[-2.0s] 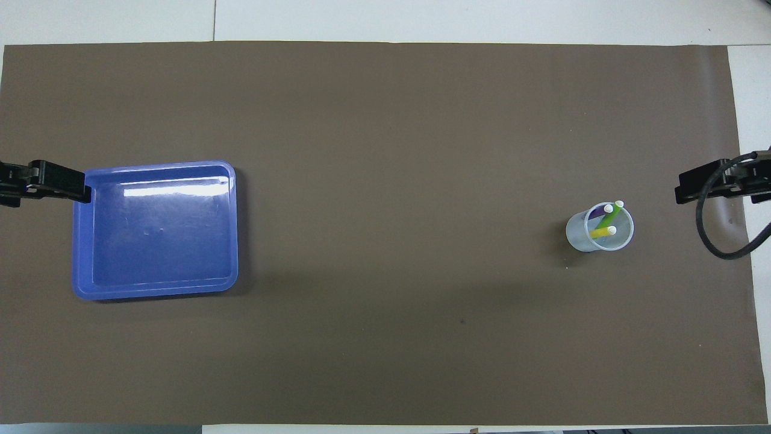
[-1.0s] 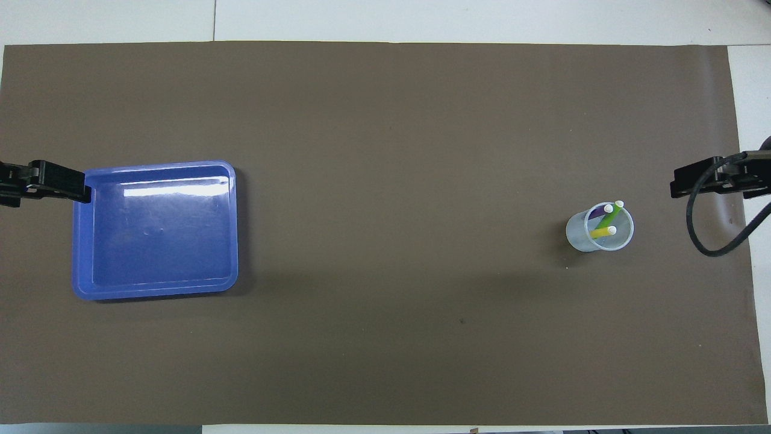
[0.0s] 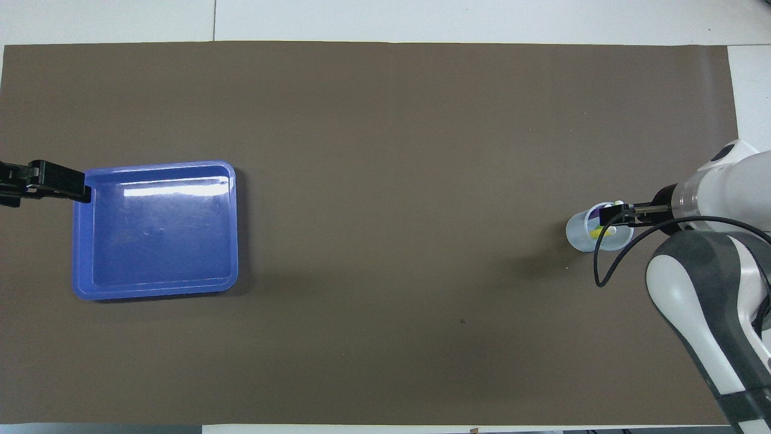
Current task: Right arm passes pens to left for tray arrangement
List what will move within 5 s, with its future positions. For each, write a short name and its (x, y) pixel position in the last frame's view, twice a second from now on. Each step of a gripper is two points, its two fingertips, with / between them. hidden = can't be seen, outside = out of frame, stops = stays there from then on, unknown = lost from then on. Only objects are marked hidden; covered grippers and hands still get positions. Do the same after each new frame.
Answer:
yellow pen: (599, 233) (599, 233) (599, 232) (599, 232) (600, 229) (628, 229) (594, 211) (484, 189) (373, 184) (302, 191) (242, 207)
robot's left gripper: (83, 194)/(16, 199) (83, 194)/(16, 199) (83, 194)/(16, 199) (83, 194)/(16, 199) (85, 194)/(18, 198) (86, 194)/(19, 198) (91, 198)/(26, 209) (131, 171)/(88, 211) (133, 159)/(117, 220) (149, 131)/(150, 204) (192, 133)/(197, 209)
robot's right gripper: (660, 219)/(608, 220) (646, 223)/(598, 227) (638, 224)/(600, 228) (622, 227)/(598, 230) (618, 227)/(609, 228) (656, 224)/(646, 225) (639, 210)/(630, 208) (515, 184)/(510, 175) (415, 186)/(411, 174) (343, 197)/(340, 183) (283, 208)/(279, 195)

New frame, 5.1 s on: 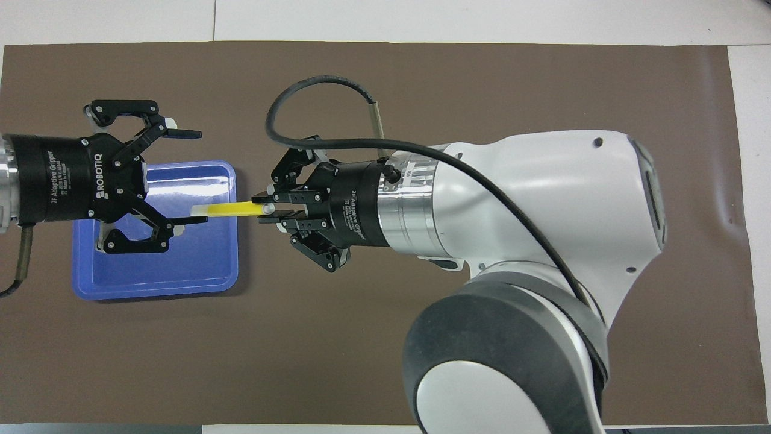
yellow pen: (233, 210) (227, 213) (228, 207) (229, 205) (231, 204) (231, 204) (230, 209) (229, 205) (213, 205) (184, 217) (172, 231)
robot's left gripper: (195, 137)/(201, 213) (209, 174)/(209, 251) (210, 185)/(211, 257) (214, 190)/(217, 255) (216, 186)/(221, 243) (225, 192)/(229, 230) (224, 199)/(226, 212) (223, 197)/(225, 210) (205, 190)/(207, 202) (175, 204)/(172, 214) (169, 215)/(163, 219)
robot's right gripper: (276, 212)/(272, 199) (269, 216)/(265, 203) (270, 210)/(266, 197) (272, 208)/(268, 195) (273, 207)/(269, 194) (273, 207)/(269, 194) (272, 210)/(268, 197) (287, 210)/(277, 179) (368, 206)/(340, 146) (479, 195)/(436, 152) (514, 183)/(466, 146)

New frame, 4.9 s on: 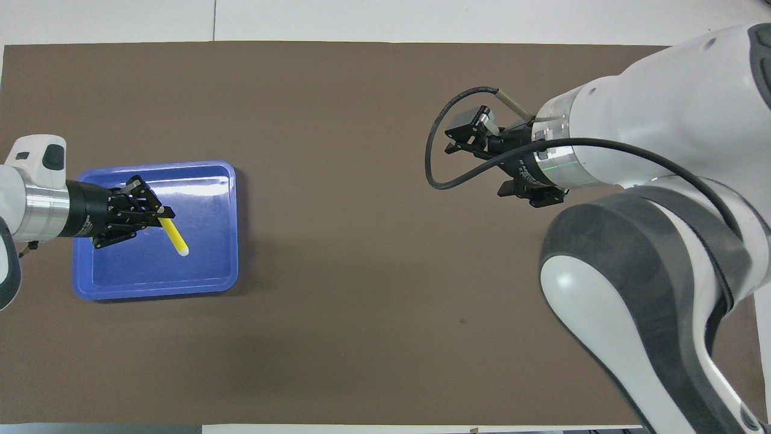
yellow pen: (172, 233) (172, 226) (187, 222) (189, 222) stops
purple pen: hidden (598, 213) (598, 213) (598, 213) (598, 213) (598, 213) (592, 212) (574, 209) (555, 207) (496, 197) (392, 182)
robot's left gripper: (169, 212)/(163, 218) (176, 210)/(168, 213) (194, 211)/(187, 212) (195, 211)/(188, 212) (203, 212)/(178, 214) (202, 212)/(176, 215) (189, 204)/(156, 207) (171, 185)/(124, 200) (166, 170)/(127, 211) (170, 156)/(148, 215) (181, 130)/(180, 203)
robot's right gripper: (503, 187)/(457, 149) (585, 173)/(532, 149) (654, 181)/(596, 170) (643, 205)/(593, 194) (635, 211)/(594, 205) (623, 212)/(593, 209) (611, 210)/(602, 209) (639, 204)/(629, 203) (630, 207)/(620, 204) (526, 195)/(520, 187) (422, 190)/(418, 178)

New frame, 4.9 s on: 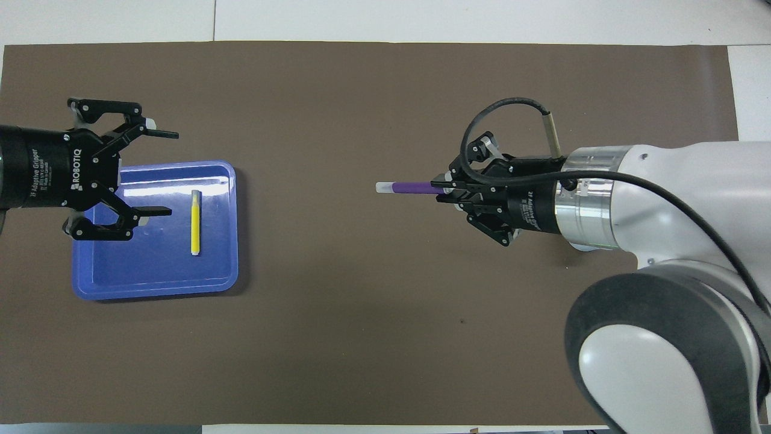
purple pen: (413, 188) (332, 166) (274, 197) (257, 199) (257, 195) (256, 195) (256, 199) (255, 199) (214, 198) (151, 231) (131, 239)
robot's left gripper: (171, 136)/(166, 206) (223, 137)/(230, 213) (244, 155)/(258, 227) (250, 168)/(264, 231) (255, 177)/(264, 221) (253, 181)/(261, 216) (255, 189)/(258, 204) (255, 190)/(258, 205) (217, 178)/(220, 193) (142, 213)/(139, 225) (127, 236)/(119, 241)
robot's right gripper: (445, 193)/(441, 183) (366, 172)/(363, 160) (305, 203)/(302, 190) (293, 206)/(290, 193) (293, 203)/(289, 190) (293, 203)/(290, 190) (292, 205)/(289, 192) (324, 210)/(308, 168) (456, 200)/(417, 154) (562, 200)/(514, 178) (627, 200)/(577, 191)

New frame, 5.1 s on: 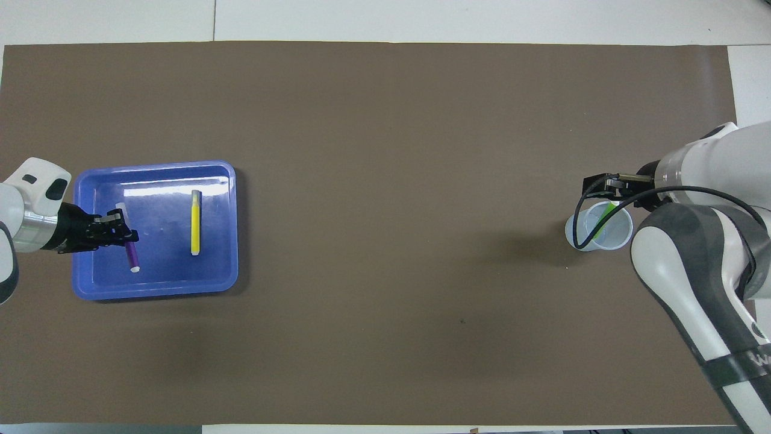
purple pen: (129, 239) (145, 236) (150, 234) stops
green pen: (604, 222) (604, 222) (604, 222) (604, 221) (606, 221) (627, 219) (637, 214) (522, 200) (406, 168) (327, 171) (277, 191)
robot's left gripper: (133, 235)/(125, 238) (149, 234)/(141, 236) (156, 231)/(148, 233) (161, 230)/(140, 234) (166, 227)/(129, 235) (163, 224)/(123, 232) (135, 206)/(89, 217) (146, 178)/(104, 217) (174, 162)/(156, 226) (211, 160)/(221, 231) (211, 167)/(231, 238)
robot's right gripper: (637, 201)/(590, 194) (631, 207)/(590, 203) (640, 203)/(602, 201) (635, 204)/(601, 202) (621, 201)/(613, 201) (640, 196)/(630, 195) (666, 185)/(655, 185) (558, 180)/(551, 174) (448, 152)/(444, 142) (375, 160)/(371, 149) (329, 184)/(325, 173)

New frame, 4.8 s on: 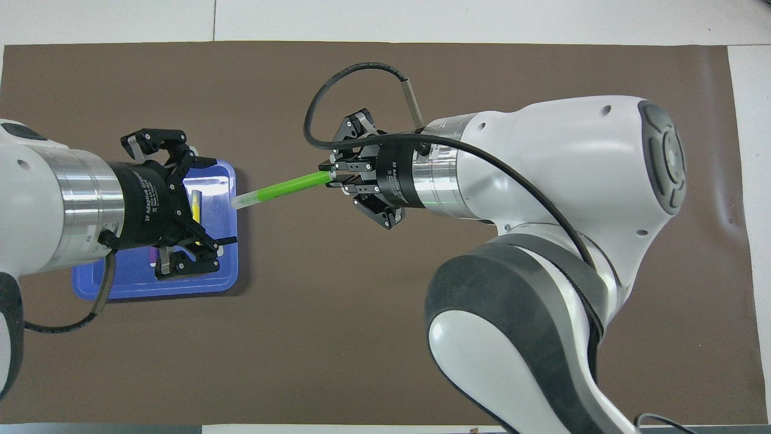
green pen: (283, 189) (266, 195) (257, 199) (252, 200) (252, 206) (253, 202) (232, 190) (172, 178) (117, 202) (99, 234) (112, 236)
robot's left gripper: (209, 165)/(228, 236) (220, 174)/(249, 243) (234, 181)/(262, 248) (242, 190)/(262, 237) (246, 200)/(251, 212) (246, 198)/(252, 210) (237, 189)/(243, 201) (161, 165)/(163, 177) (104, 191)/(100, 201) (97, 223)/(90, 228) (114, 230)/(107, 233)
robot's right gripper: (339, 179)/(335, 167) (323, 184)/(318, 173) (315, 189)/(310, 177) (310, 190)/(305, 179) (310, 192)/(305, 181) (314, 198)/(302, 169) (352, 203)/(322, 145) (470, 177)/(430, 137) (596, 154)/(547, 132) (702, 158)/(645, 142) (749, 167)/(684, 151)

